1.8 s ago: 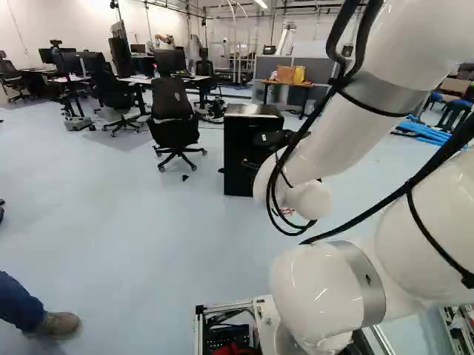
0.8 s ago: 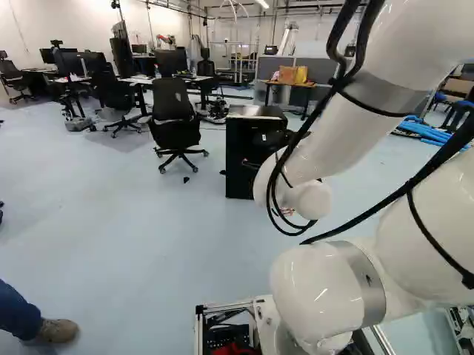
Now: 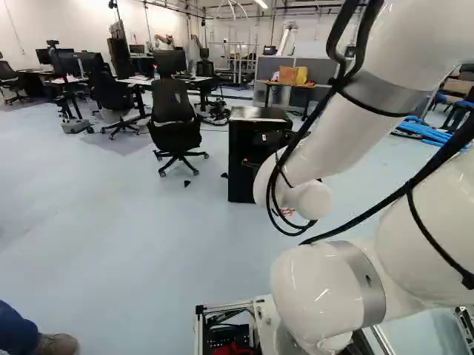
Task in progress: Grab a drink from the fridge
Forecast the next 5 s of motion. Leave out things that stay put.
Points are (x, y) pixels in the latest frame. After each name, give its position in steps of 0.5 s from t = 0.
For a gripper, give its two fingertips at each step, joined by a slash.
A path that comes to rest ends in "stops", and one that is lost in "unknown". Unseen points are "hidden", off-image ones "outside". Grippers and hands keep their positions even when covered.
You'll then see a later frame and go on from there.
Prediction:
black mini fridge door: (258, 164) (260, 166) (263, 168) (267, 171) (264, 173) (261, 175) (258, 177) (260, 181) (261, 184) (262, 187) (265, 190)

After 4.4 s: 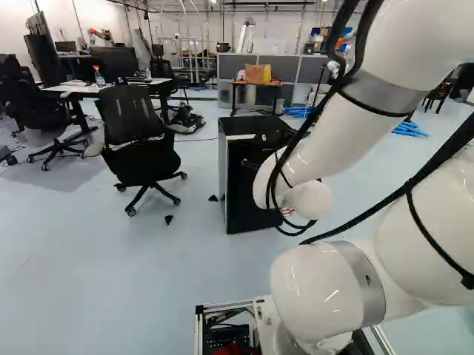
black mini fridge door: (261, 186) (264, 190) (267, 192) (269, 193) (271, 193) (274, 192) stops
robot's right gripper: (245, 162)/(277, 160) (245, 162)/(277, 160) (245, 162)/(277, 160) (245, 162)/(277, 160) (245, 162)/(277, 160) (245, 162)/(277, 160) (243, 162)/(276, 160) (240, 158)/(272, 158) (237, 157)/(268, 159) (237, 156)/(266, 159) (236, 151)/(264, 156)

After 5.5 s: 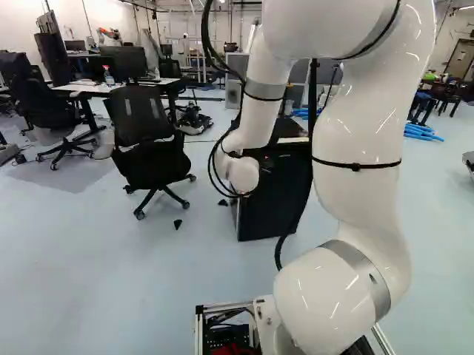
robot's right gripper: (237, 153)/(264, 159) (238, 155)/(265, 162) (239, 156)/(265, 163) (239, 155)/(265, 163) (241, 151)/(265, 160) (242, 150)/(266, 160) (244, 150)/(267, 161) (245, 151)/(268, 161) (247, 152)/(270, 163) (251, 154)/(274, 166) (254, 158)/(278, 170)

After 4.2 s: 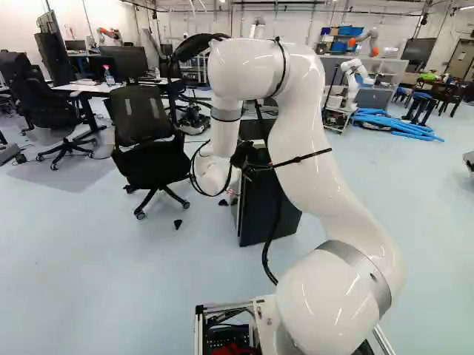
black mini fridge door: (276, 195) (277, 198) (278, 201) (279, 203) (281, 207) (285, 211) (290, 215) (297, 219) (307, 223) (317, 224) (326, 223)
robot's right gripper: (248, 152)/(271, 164) (252, 155)/(275, 167) (256, 159)/(280, 172) (261, 163)/(285, 175) (266, 166)/(292, 179) (274, 170)/(302, 184) (286, 176)/(315, 192) (303, 182)/(332, 203) (321, 188)/(347, 214) (333, 191)/(353, 220) (344, 193)/(357, 224)

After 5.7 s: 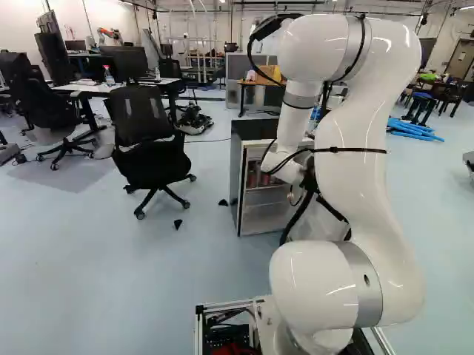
black mini fridge door: (335, 220) (340, 218) (342, 217) stops
robot's right gripper: (359, 192)/(365, 222) (367, 188)/(370, 217) (373, 182)/(376, 210) (371, 176)/(377, 204) (358, 170)/(374, 197) (341, 167)/(365, 189) (321, 165)/(350, 184) (304, 164)/(334, 177) (287, 162)/(316, 170) (270, 166)/(298, 170) (258, 172)/(284, 172)

